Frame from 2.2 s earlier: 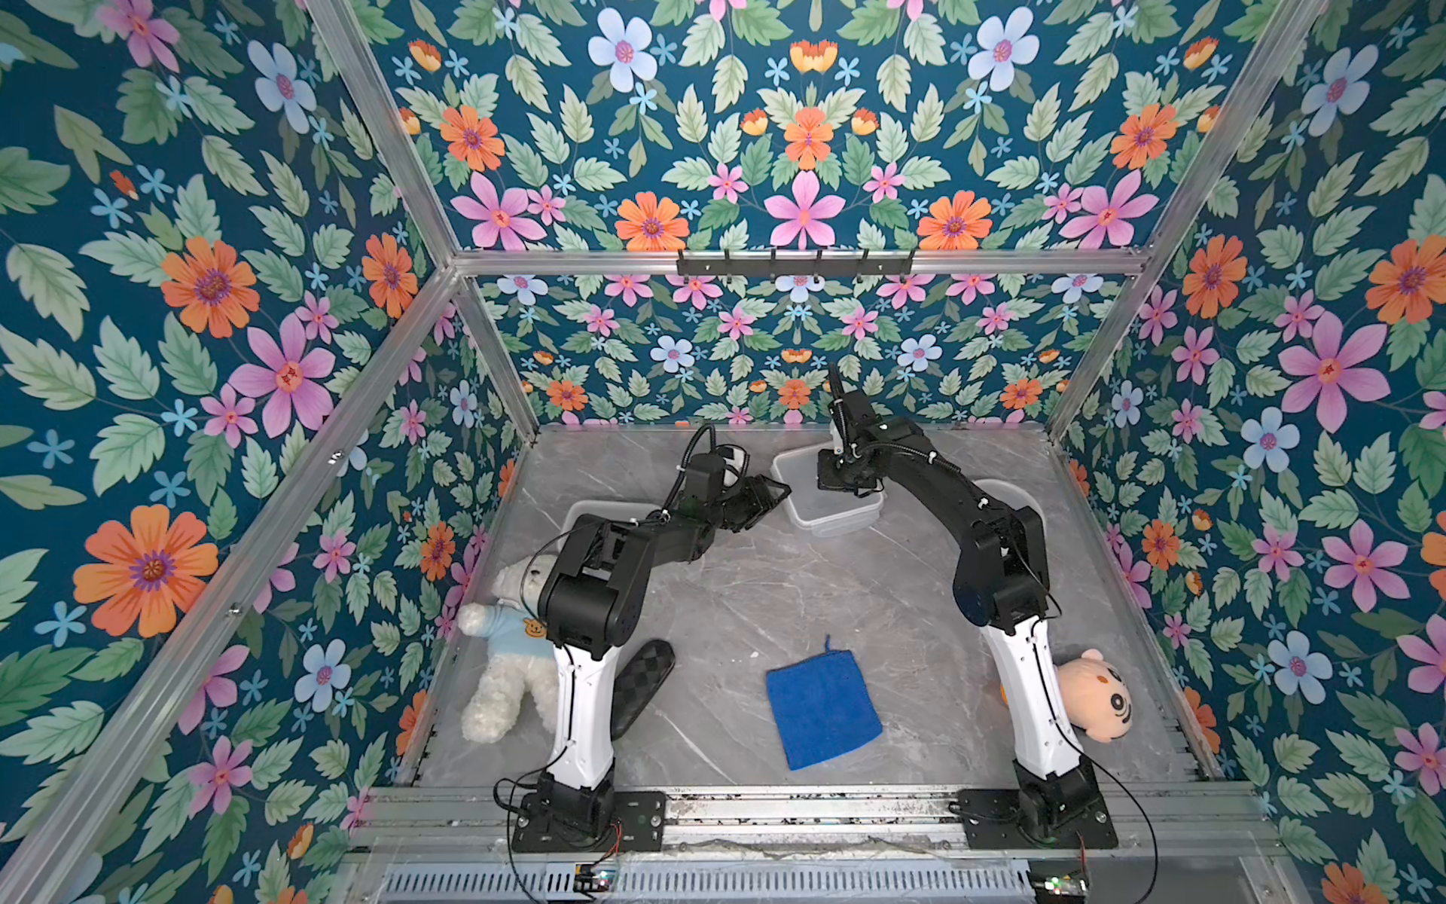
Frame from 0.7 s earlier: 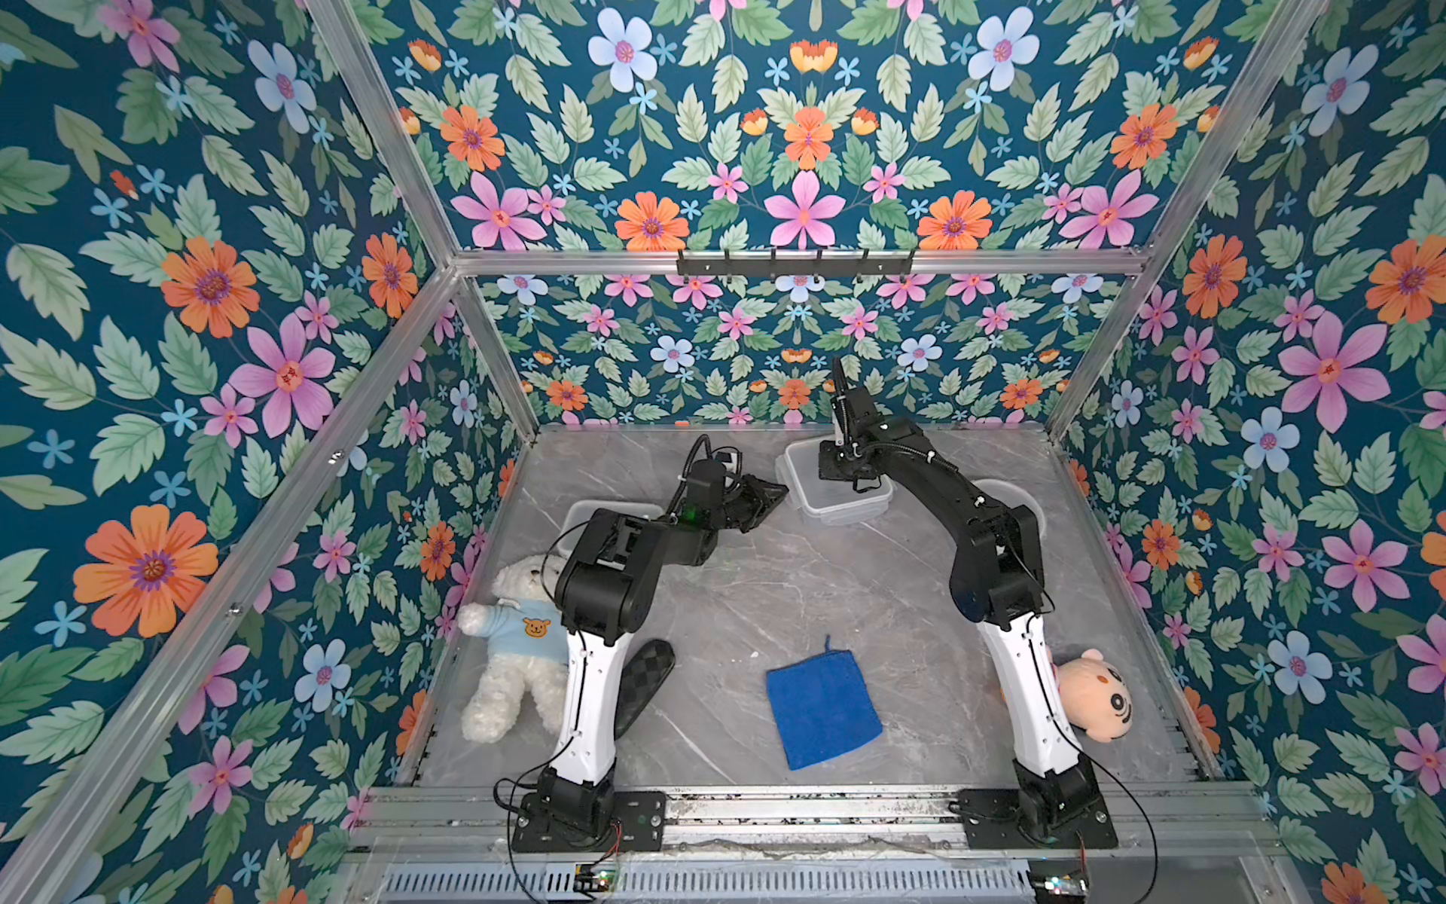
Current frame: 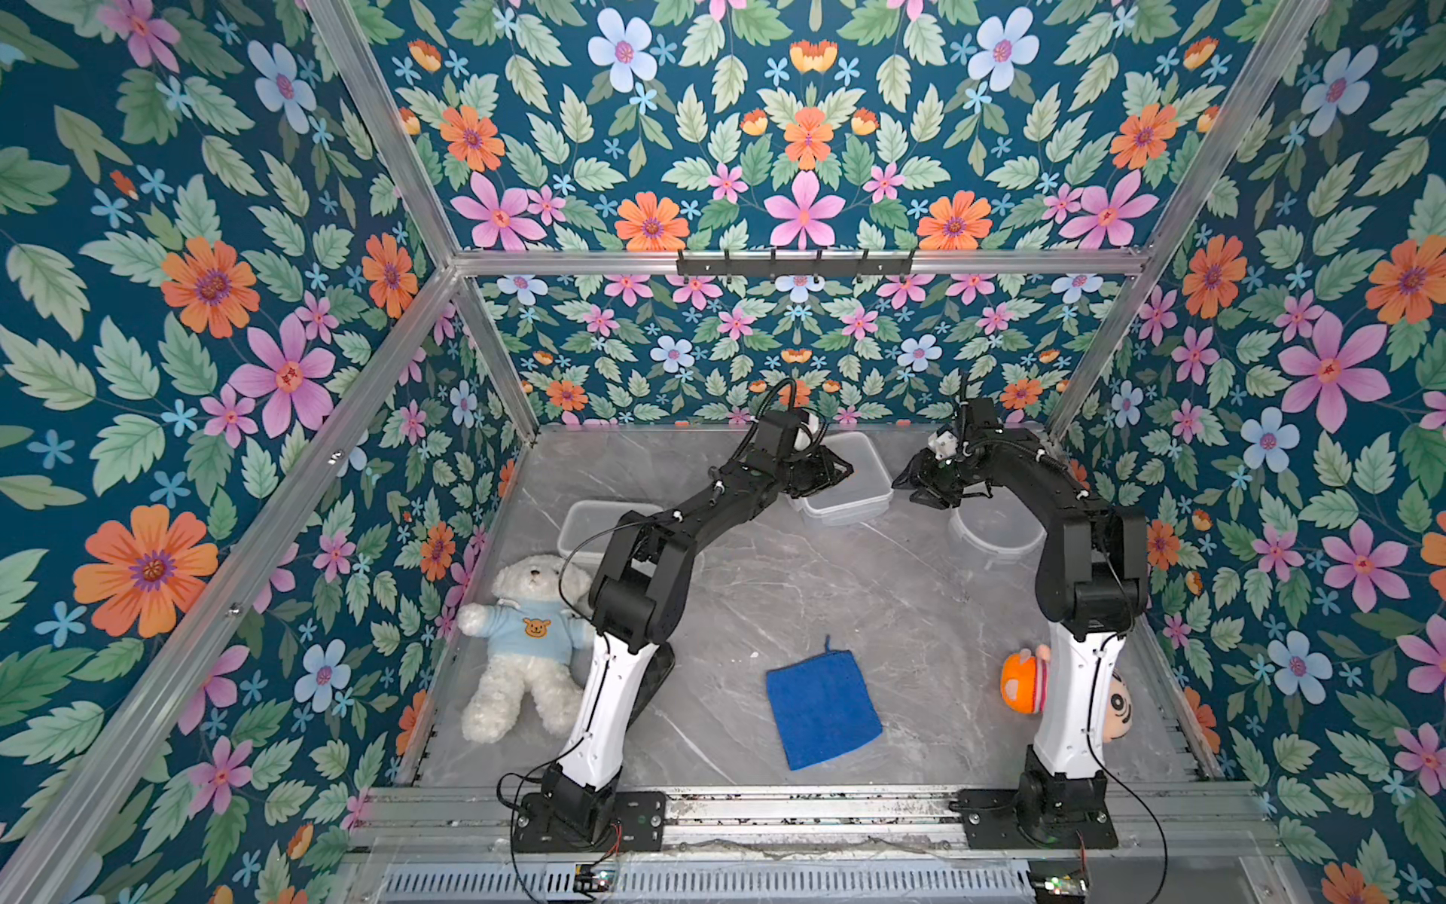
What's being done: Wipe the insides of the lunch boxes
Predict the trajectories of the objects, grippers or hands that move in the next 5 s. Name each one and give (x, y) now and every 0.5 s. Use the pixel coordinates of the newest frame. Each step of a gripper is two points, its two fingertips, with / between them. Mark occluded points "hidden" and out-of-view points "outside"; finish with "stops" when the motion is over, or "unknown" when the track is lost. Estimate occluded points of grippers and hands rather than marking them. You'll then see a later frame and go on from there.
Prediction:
clear square lid: (841, 472) (838, 470) (836, 470) (834, 470) (820, 466) (802, 461) (780, 464) (757, 475) (734, 485) stops
robot's left gripper: (841, 471)/(850, 467) (832, 478)/(841, 474) (828, 479)/(836, 475) (829, 479)/(837, 475) (822, 473)/(839, 465) (787, 454)/(807, 443) (731, 463)/(750, 450) (698, 479)/(717, 466) (683, 499)/(701, 484) (700, 488)/(718, 473) (738, 493)/(759, 480)
robot's right gripper: (893, 485)/(909, 497) (871, 470)/(883, 488) (873, 462)/(882, 479) (880, 466)/(884, 472) (883, 462)/(884, 464) (852, 438)/(853, 439) (770, 442)/(773, 442) (731, 471)/(734, 469) (709, 495)/(713, 491) (718, 502)/(741, 489) (815, 660)/(854, 637)

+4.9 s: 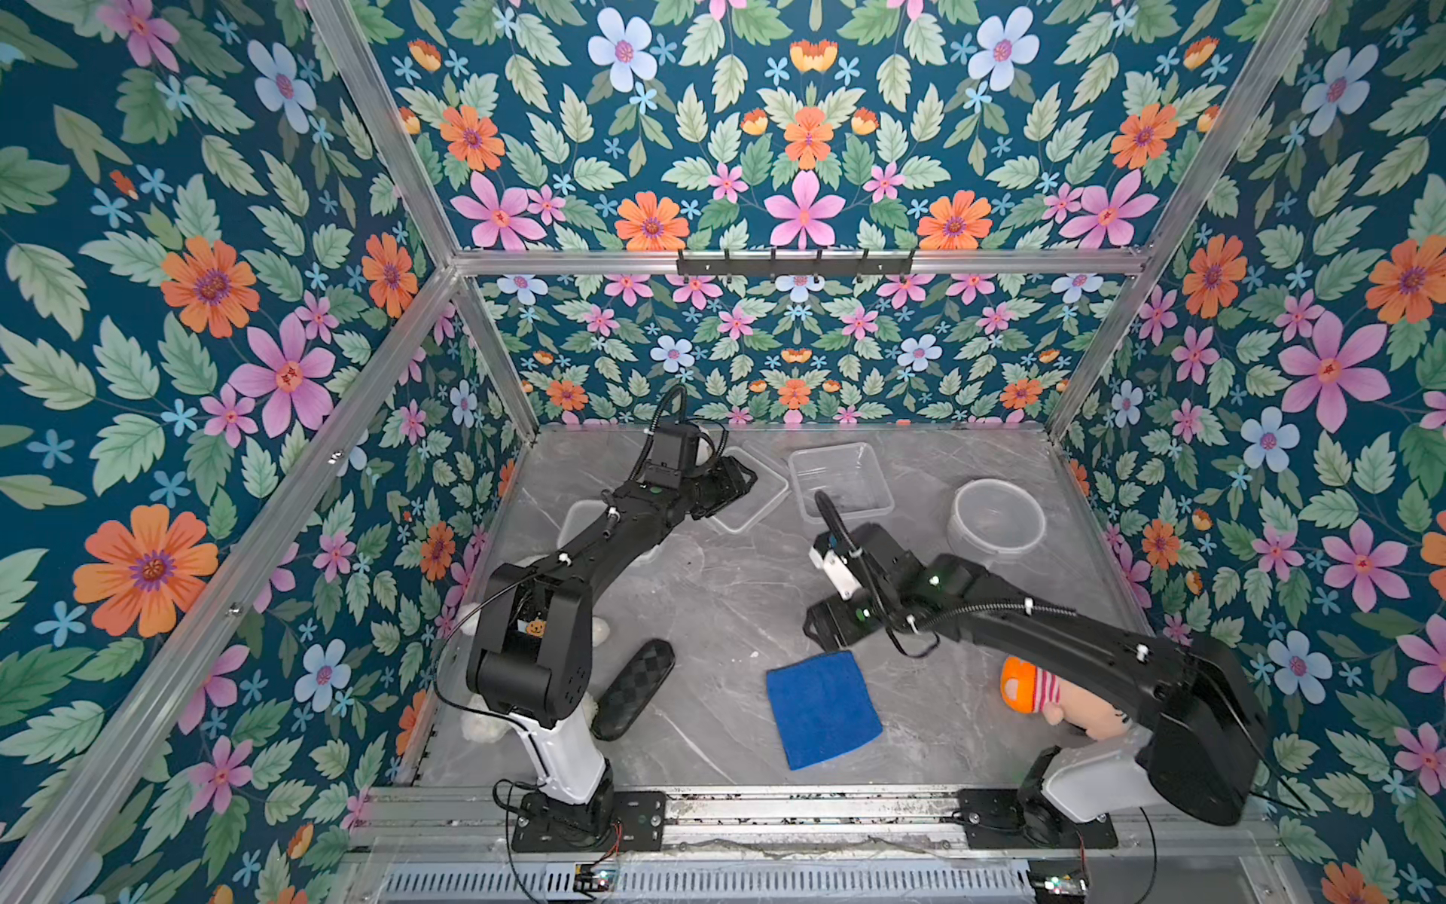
clear square lunch box: (841, 484) (841, 484) (841, 484) (841, 484) (843, 484) (856, 485) (857, 508) (856, 538) (858, 566) (863, 570) (869, 587)
blue cloth: (822, 707) (822, 707) (822, 712) (861, 673) (892, 605) (903, 588) (899, 542) (888, 539) (876, 576) (853, 577) (879, 594)
robot's left gripper: (735, 489)/(755, 476) (756, 508)/(778, 496) (763, 510)/(785, 498) (777, 494)/(799, 483) (793, 487)/(815, 479) (804, 500)/(821, 495) (818, 523)/(818, 523) (823, 549)/(824, 549) (804, 584)/(819, 583) (812, 588)/(824, 588) (816, 586)/(827, 586)
robot's right gripper: (807, 632)/(847, 611) (826, 730)/(868, 704) (794, 725)/(834, 699) (852, 686)/(856, 685) (893, 603)/(897, 603) (898, 598)/(901, 599) (907, 537)/(911, 537) (874, 543)/(878, 543) (880, 584)/(883, 584) (843, 571)/(847, 570) (867, 601)/(871, 601)

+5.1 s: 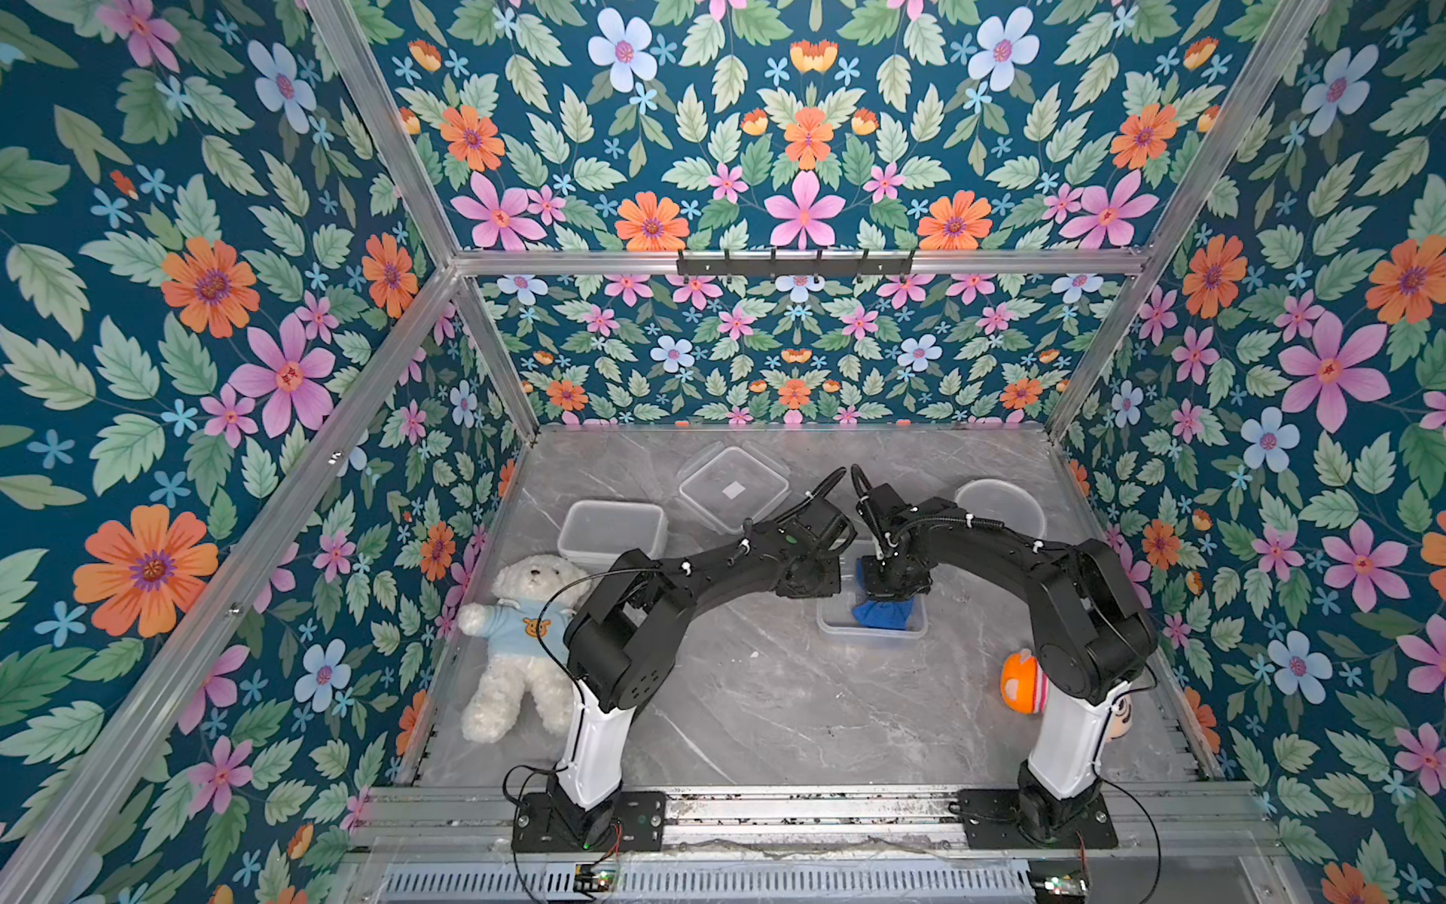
clear square lunch box: (870, 590) (870, 583) (875, 592) (876, 612) (873, 618) (874, 615) (877, 606) (877, 607) (893, 609) (895, 600) (888, 588)
blue cloth: (883, 597) (860, 582) (856, 599) (890, 619) (879, 626) (867, 625) (872, 618) (860, 619) (885, 626) (909, 618) (905, 603)
robot's left gripper: (816, 587)/(827, 586) (816, 587)/(825, 587) (822, 585)/(832, 585) (822, 584)/(830, 584) (820, 584)/(827, 583) (829, 583)/(834, 583) (816, 581)/(821, 580) (824, 578)/(830, 576) (844, 571)/(849, 569) (834, 569)/(840, 567) (822, 566)/(827, 564)
robot's right gripper: (880, 599)/(883, 599) (852, 569)/(855, 569) (839, 607)/(842, 607) (893, 639)/(896, 639) (857, 598)/(860, 598) (868, 640)/(872, 640) (879, 623)/(882, 624) (833, 636)/(836, 636) (887, 636)/(890, 636) (895, 609)/(898, 609) (841, 612)/(844, 612)

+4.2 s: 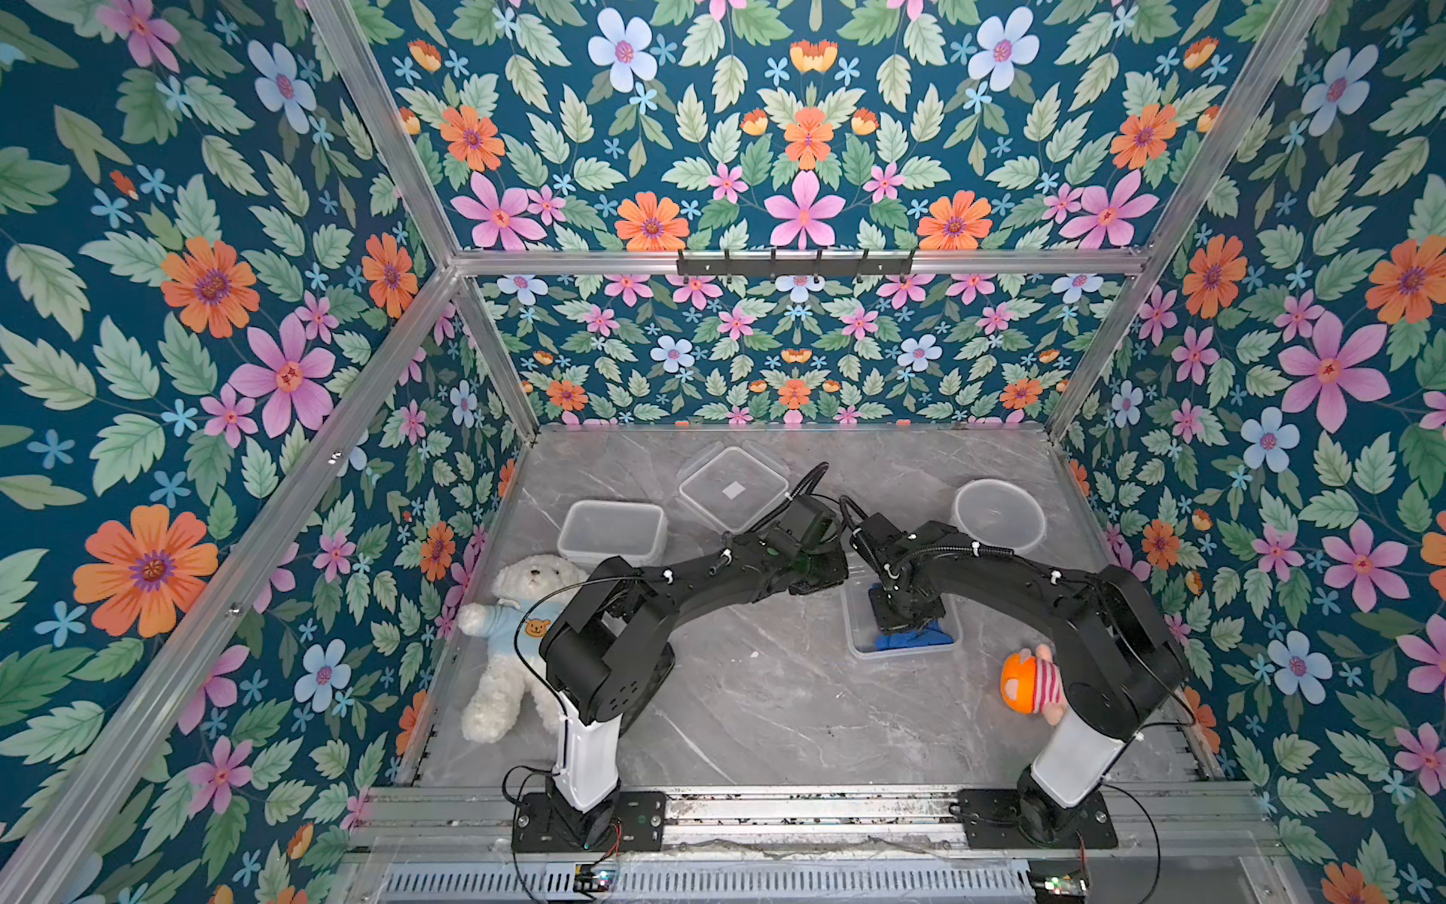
clear square lunch box: (899, 606) (892, 594) (885, 582) (884, 581) (892, 584) (897, 594) (889, 597) (885, 600) stops
blue cloth: (911, 626) (907, 611) (903, 596) (881, 581) (879, 572) (911, 590) (886, 572) (892, 585) (908, 629) (872, 622) (849, 613)
robot's right gripper: (900, 627)/(903, 626) (868, 607)/(871, 607) (867, 590)/(871, 590) (871, 587)/(874, 587) (855, 560)/(858, 560) (914, 561)/(917, 561) (851, 580)/(854, 580) (902, 582)/(906, 581) (925, 634)/(929, 634) (832, 629)/(835, 629) (860, 587)/(863, 587)

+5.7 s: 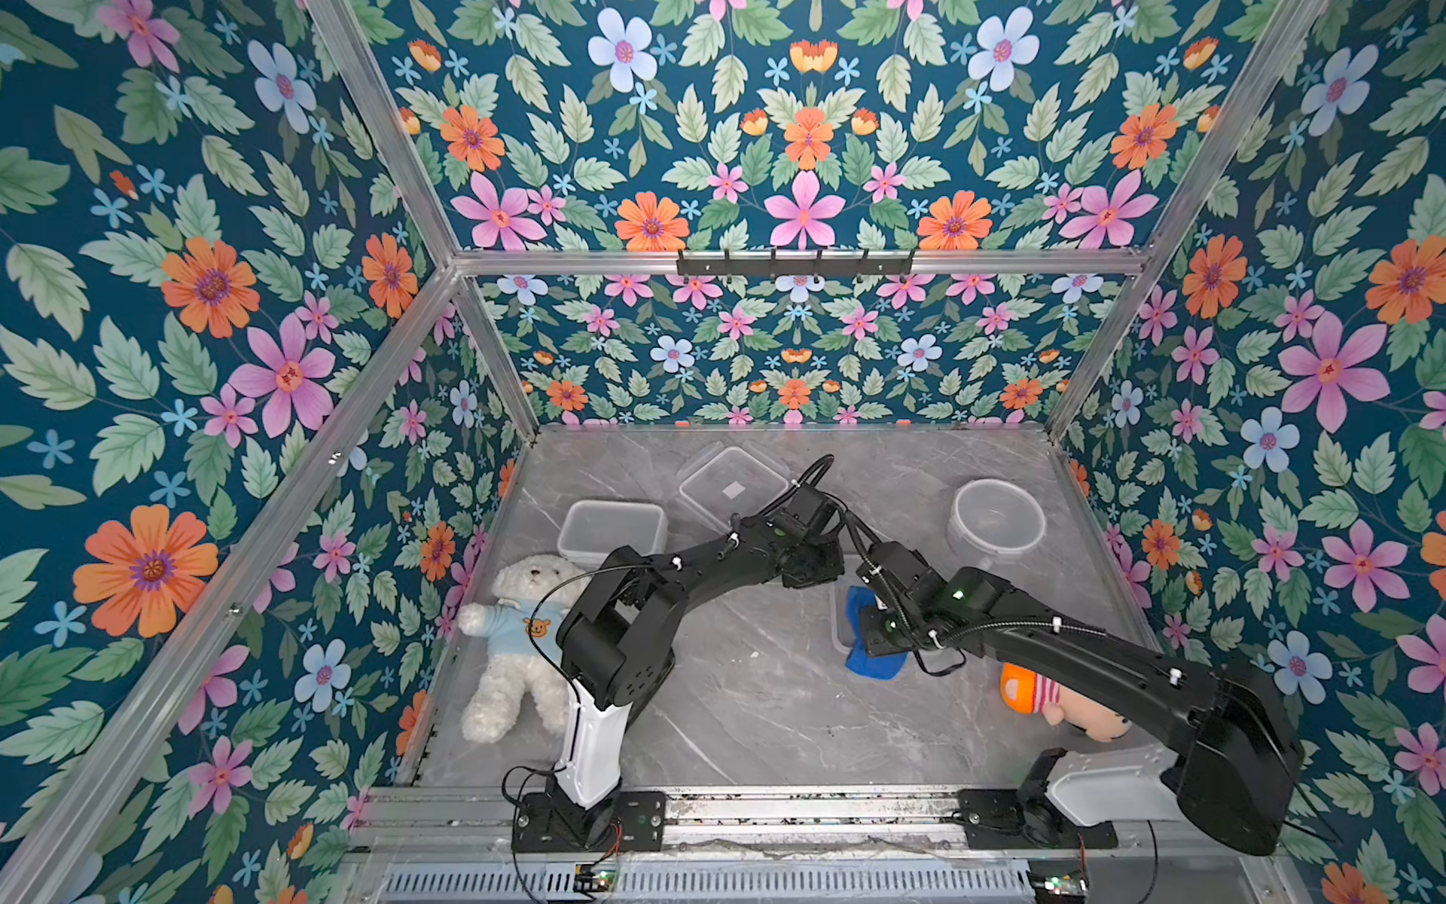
blue cloth: (872, 635) (917, 607) (896, 555) (914, 559) (928, 576) (935, 633) (924, 639) (869, 610) (895, 623) (897, 593) (867, 605)
robot's right gripper: (869, 637)/(873, 636) (948, 622)/(952, 623) (863, 547)/(866, 547) (908, 560)/(912, 561) (938, 559)/(941, 560) (938, 624)/(941, 625) (933, 620)/(937, 620) (859, 597)/(863, 597) (866, 634)/(870, 635) (904, 581)/(907, 581) (851, 589)/(855, 589)

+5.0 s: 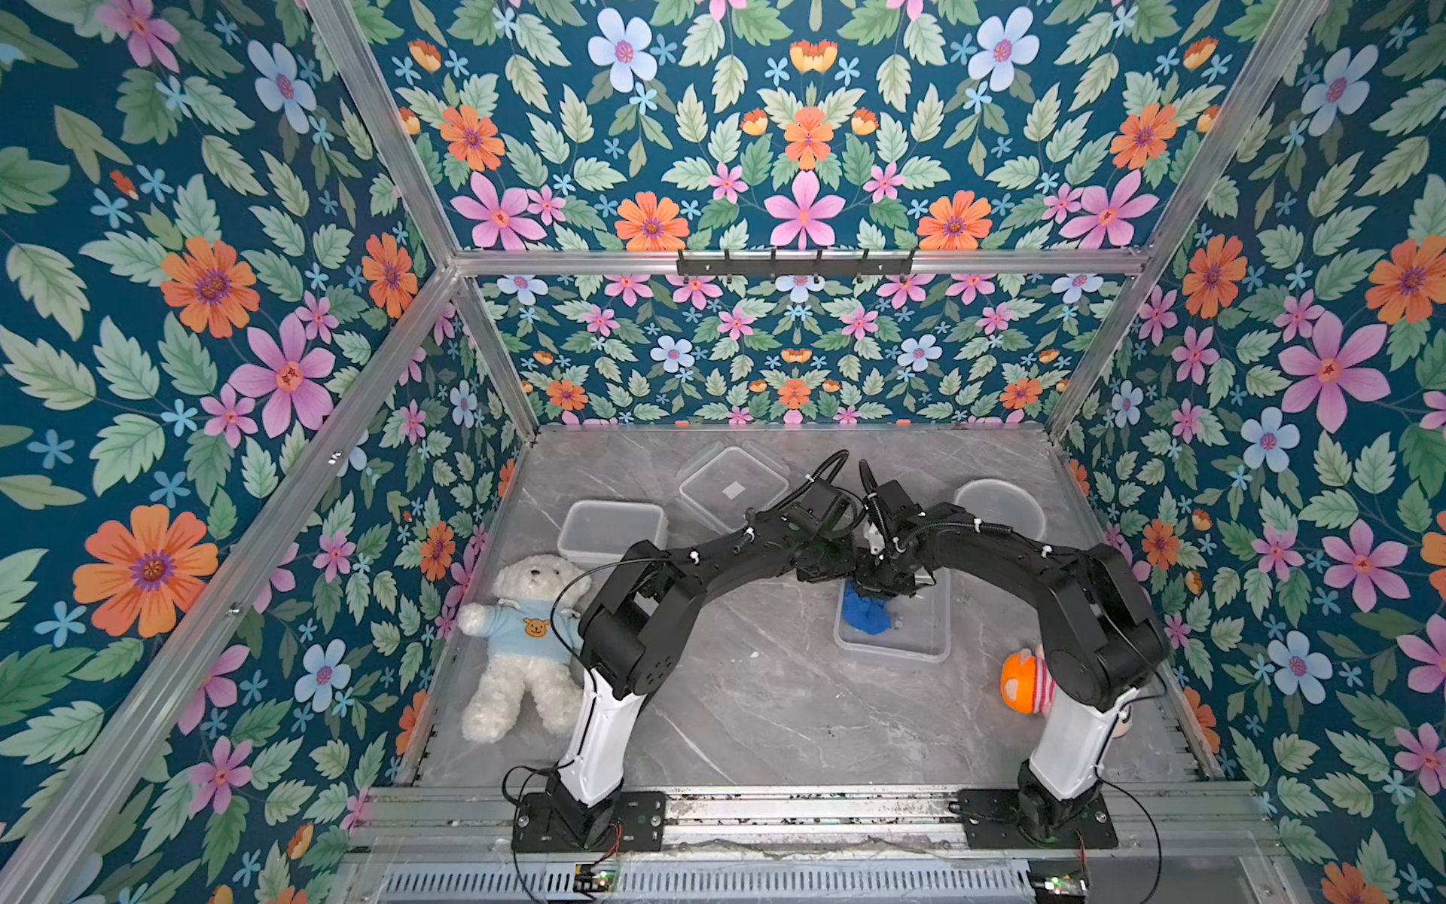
clear square lunch box: (895, 608) (895, 606) (893, 599) (892, 595) (888, 600) (878, 574) (830, 560) (770, 576) (765, 576) (740, 577) (734, 578)
blue cloth: (865, 606) (865, 624) (899, 601) (891, 589) (880, 598) (875, 528) (915, 495) (911, 532) (879, 604) (820, 625) (831, 618)
robot's left gripper: (847, 571)/(854, 570) (843, 578)/(849, 577) (837, 572)/(843, 571) (835, 573)/(842, 572) (835, 573)/(841, 572) (829, 532)/(836, 531) (760, 540)/(766, 538) (677, 566)/(683, 563) (705, 528)/(713, 525) (712, 511)/(722, 507) (760, 510)/(772, 506)
robot's right gripper: (854, 594)/(857, 595) (867, 629)/(870, 629) (933, 608)/(937, 608) (868, 572)/(871, 572) (900, 615)/(903, 615) (865, 501)/(868, 502) (919, 493)/(923, 494) (914, 513)/(917, 513) (870, 595)/(874, 595) (800, 620)/(804, 619) (821, 619)/(860, 612)

